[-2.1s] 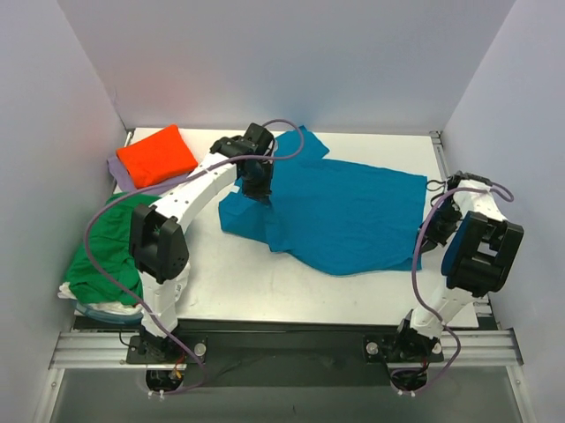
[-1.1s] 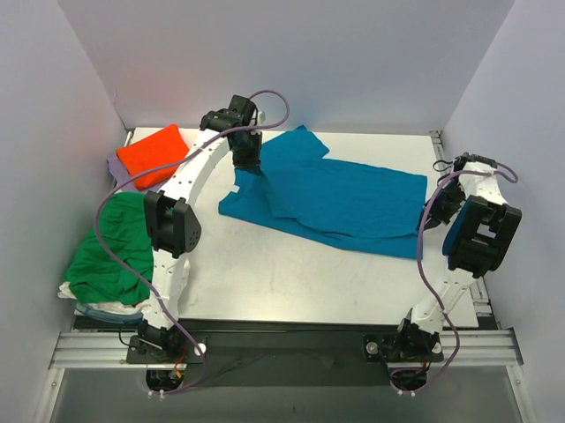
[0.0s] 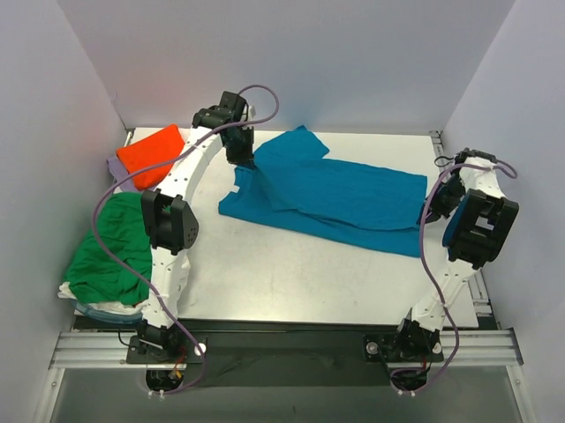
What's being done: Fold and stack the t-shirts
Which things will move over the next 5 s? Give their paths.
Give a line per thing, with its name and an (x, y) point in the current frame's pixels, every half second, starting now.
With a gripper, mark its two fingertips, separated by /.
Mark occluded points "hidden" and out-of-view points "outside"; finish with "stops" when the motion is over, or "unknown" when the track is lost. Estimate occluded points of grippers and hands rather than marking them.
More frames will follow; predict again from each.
teal t-shirt: (327, 197) (327, 197) (326, 197) (325, 197) (323, 199) (320, 216) (317, 231) stops
robot's left gripper: (253, 167)/(253, 167) (253, 167)/(253, 167) (250, 164)/(266, 161) (249, 200)/(264, 196) (243, 213)/(259, 208) (235, 231)/(252, 228) (240, 251)/(259, 251) (263, 249)/(281, 250) (264, 253)/(278, 254) (272, 255)/(272, 255) (274, 246)/(274, 246)
robot's right gripper: (419, 225)/(419, 225) (420, 224)/(420, 224) (419, 211)/(429, 222) (401, 228)/(412, 238) (394, 244)/(405, 254) (392, 268)/(404, 278) (393, 273)/(405, 283) (394, 263)/(405, 274) stops

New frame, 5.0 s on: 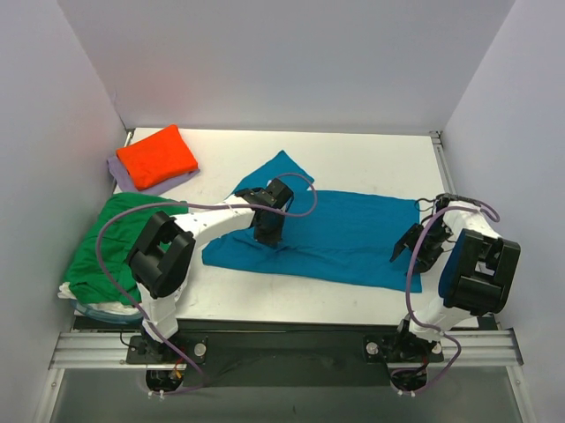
robot's left gripper: (275, 246)/(275, 246) (263, 257)/(269, 257) (264, 256)/(273, 257) (269, 255)/(272, 256) (268, 252)/(275, 253) (270, 246)/(279, 247) (283, 235)/(283, 235) (289, 230)/(289, 230) (291, 226)/(292, 226) (287, 217)/(301, 223) (247, 219)/(267, 221)
robot's right gripper: (393, 263)/(404, 273) (391, 266)/(403, 276) (390, 264)/(402, 276) (389, 264)/(400, 275) (389, 264)/(400, 275) (389, 264)/(400, 275) (389, 264)/(400, 275) (388, 264)/(400, 275) (388, 264)/(399, 275) (386, 259)/(398, 270) (379, 252)/(392, 262)

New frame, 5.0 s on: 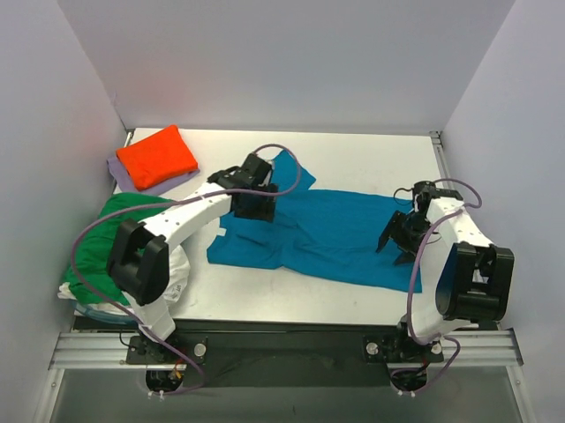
teal t-shirt: (319, 229) (319, 230) (318, 237) (317, 242) stops
robot's left gripper: (251, 217)/(272, 219) (233, 250)/(253, 248) (231, 254)/(251, 250) (225, 265)/(246, 262) (227, 228)/(245, 226) (239, 218)/(251, 219) (241, 217)/(250, 217) (241, 220)/(249, 221) (246, 218)/(246, 218) (248, 215)/(248, 215) (255, 203)/(255, 203)
robot's right gripper: (379, 252)/(393, 262) (374, 261)/(388, 270) (374, 272)/(387, 281) (375, 271)/(389, 281) (374, 266)/(387, 276) (373, 268)/(386, 277) (372, 266)/(386, 275) stops

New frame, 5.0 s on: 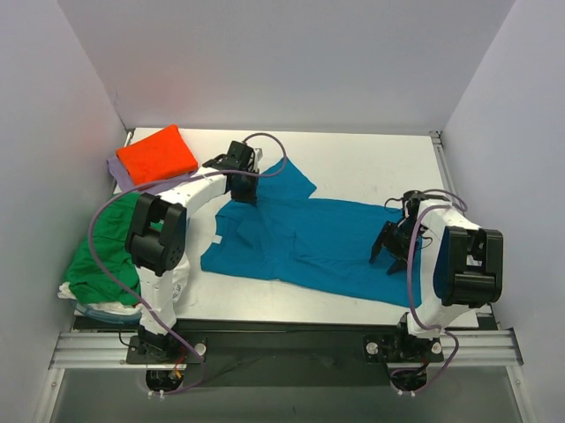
robot's left gripper: (255, 203)/(255, 203) (259, 206)/(259, 206) (260, 205)/(260, 205) (261, 205)/(261, 205) (260, 205)/(260, 205) (260, 204)/(260, 204) (260, 204)/(260, 204) (263, 203)/(263, 203) (266, 202)/(266, 202) (260, 186)/(275, 187) (253, 220)/(269, 220)
robot's right gripper: (372, 263)/(385, 272) (360, 244)/(373, 251) (300, 225)/(310, 227) (290, 226)/(298, 228) (290, 229)/(292, 230) (291, 229)/(291, 229) (296, 228)/(296, 228) (301, 232)/(301, 232) (304, 230)/(304, 230) (303, 223)/(318, 225) (336, 247)/(352, 251)

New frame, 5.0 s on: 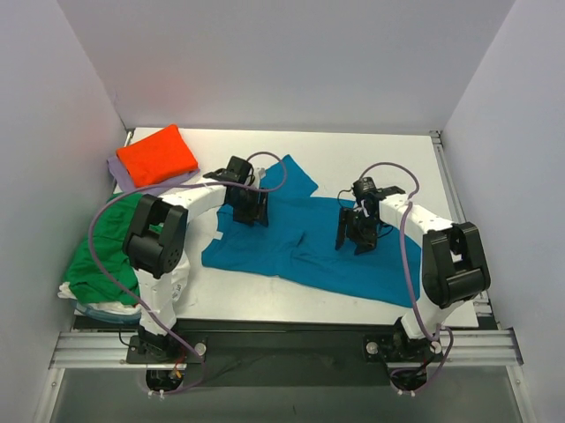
teal t-shirt: (316, 239) (316, 240) (314, 249) (314, 259) stops
robot's left gripper: (253, 223)/(268, 224) (252, 231)/(268, 232) (254, 250)/(271, 252) (246, 257)/(264, 259) (245, 251)/(264, 254) (260, 219)/(280, 221) (255, 224)/(274, 224) (254, 225)/(273, 224) (252, 224)/(271, 223) (256, 189)/(272, 189) (262, 173)/(277, 175)
robot's right gripper: (338, 249)/(353, 253) (344, 258)/(359, 262) (346, 261)/(361, 264) (352, 273)/(368, 277) (352, 271)/(368, 275) (396, 207)/(407, 213) (416, 213)/(425, 218) (415, 219)/(422, 223) (418, 219)/(419, 220) (418, 221)/(418, 221) (418, 224)/(418, 224)

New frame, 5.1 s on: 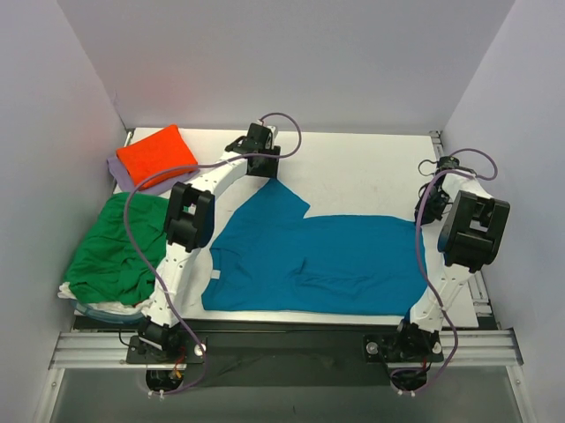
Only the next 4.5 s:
teal t-shirt: (315, 262) (315, 262) (315, 262) (315, 251) (319, 237) (319, 239) (323, 247) (321, 254) stops
robot's left gripper: (262, 174)/(277, 175) (267, 175)/(278, 176) (275, 177)/(275, 177) (272, 159)/(272, 159) (272, 150)/(272, 150) (264, 170)/(264, 170) (257, 203)/(257, 203) (248, 212)/(248, 212) (241, 219)/(241, 219) (246, 241)/(246, 241)
robot's right gripper: (418, 225)/(418, 225) (415, 226)/(415, 226) (416, 226)/(416, 226) (420, 214)/(420, 214) (422, 192)/(422, 192) (419, 209)/(419, 209) (423, 218)/(423, 218) (426, 228)/(426, 228) (428, 236)/(428, 236) (424, 238)/(436, 244)

